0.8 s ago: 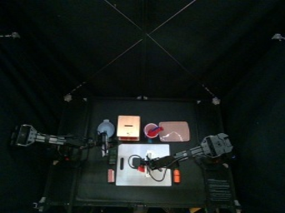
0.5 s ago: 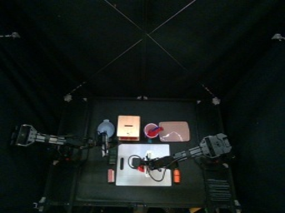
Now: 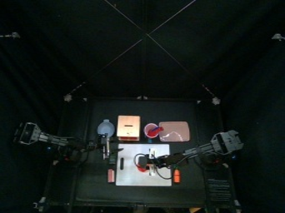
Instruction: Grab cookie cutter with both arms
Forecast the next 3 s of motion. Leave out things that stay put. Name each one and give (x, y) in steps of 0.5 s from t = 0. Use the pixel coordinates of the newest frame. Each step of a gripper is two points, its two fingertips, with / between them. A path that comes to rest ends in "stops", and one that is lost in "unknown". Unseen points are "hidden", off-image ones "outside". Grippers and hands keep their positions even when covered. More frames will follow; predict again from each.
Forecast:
robot's left gripper: (122, 142)/(121, 152) (132, 152)/(132, 162) (135, 153)/(135, 163) (138, 158)/(138, 168) (139, 161)/(139, 171) stops
robot's right gripper: (143, 167)/(143, 158) (150, 170)/(148, 161) (156, 166)/(155, 157) (151, 166)/(151, 157) (148, 170)/(148, 161) (146, 170)/(146, 161) (146, 170)/(146, 161)

